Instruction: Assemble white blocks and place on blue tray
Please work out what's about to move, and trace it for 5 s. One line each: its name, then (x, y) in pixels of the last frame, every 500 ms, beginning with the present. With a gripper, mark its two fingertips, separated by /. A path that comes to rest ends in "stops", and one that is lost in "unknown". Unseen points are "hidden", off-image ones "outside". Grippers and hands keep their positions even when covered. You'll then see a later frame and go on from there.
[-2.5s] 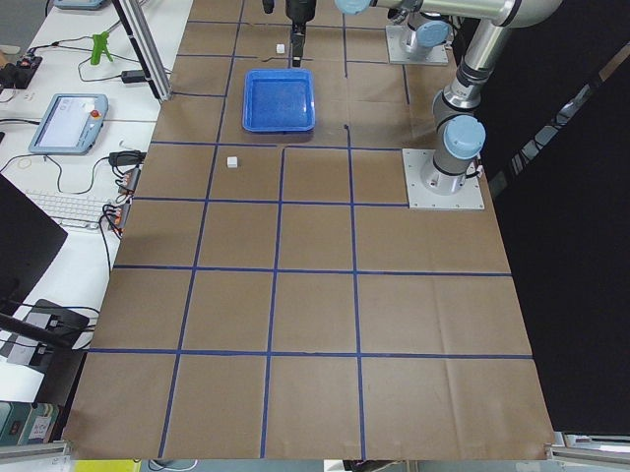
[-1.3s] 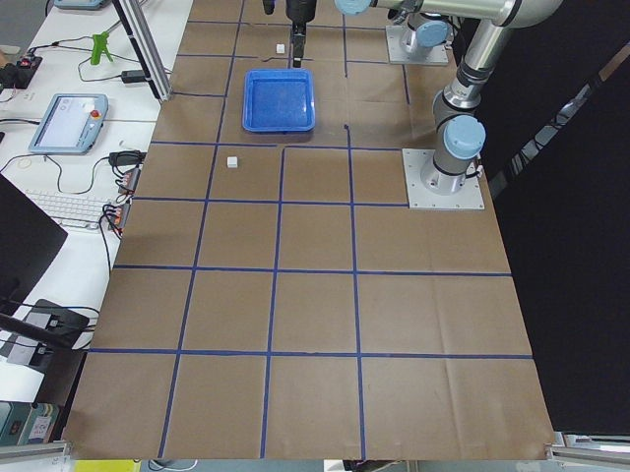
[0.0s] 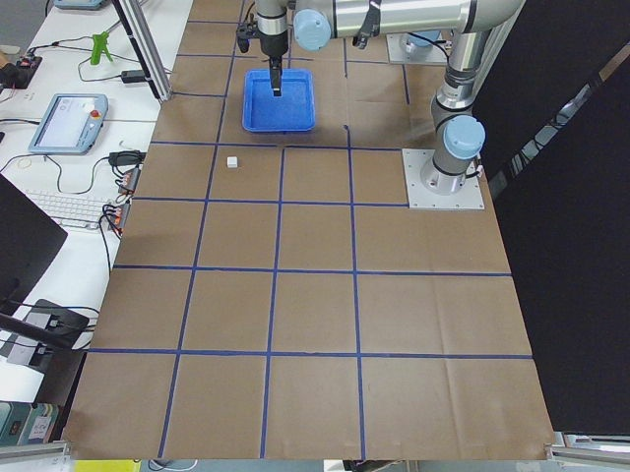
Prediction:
white block: (232, 162) (232, 162) (232, 162) (232, 162) (232, 162) (232, 162) (232, 160) (242, 146) (257, 125) (272, 104) (279, 98)
robot's left gripper: (278, 96)/(278, 78) (264, 126)/(266, 108) (249, 150)/(252, 131) (237, 169)/(240, 150) (233, 173)/(236, 155) (233, 169)/(235, 157) (233, 164)/(234, 157) (240, 142)/(246, 136) (258, 110)/(267, 107) (270, 99)/(279, 99) (278, 100)/(286, 101)
robot's right gripper: outside (288, 9)/(267, 9) (291, 30)/(270, 30) (294, 40)/(274, 40) (296, 46)/(276, 46) (295, 47)/(277, 48) (290, 49)/(280, 49) (287, 48)/(279, 48) (284, 37)/(276, 37) (281, 29)/(274, 28) (282, 29)/(274, 28)

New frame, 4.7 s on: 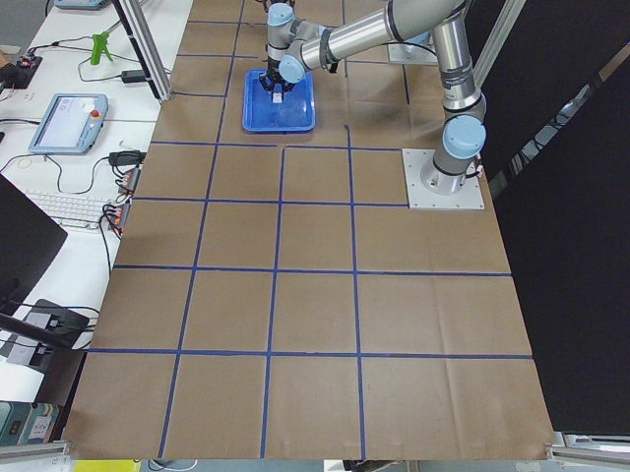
white block: hidden hidden hidden hidden hidden (282, 70) (283, 76) (284, 85) (285, 93) stops
robot's left gripper: (273, 99)/(282, 99) (279, 102)/(288, 102) (281, 104)/(292, 104) (272, 89)/(295, 90) (288, 65)/(313, 64) (294, 64)/(319, 58) (290, 59)/(303, 46) (300, 61)/(304, 44) stops
robot's right gripper: (281, 28)/(273, 27) (282, 29)/(274, 28) (283, 31)/(276, 30) (285, 34)/(277, 33) (286, 44)/(278, 44) (286, 63)/(278, 62) (289, 82)/(281, 82) (290, 91)/(282, 90) (291, 94)/(283, 93) stops

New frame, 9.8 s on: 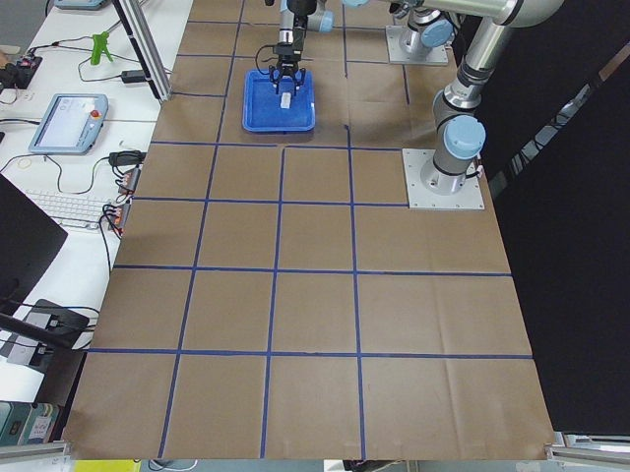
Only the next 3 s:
robot's right gripper: (295, 97)/(279, 95) (291, 85)/(270, 82) (291, 53)/(272, 49) (289, 24)/(276, 15) outside outside outside

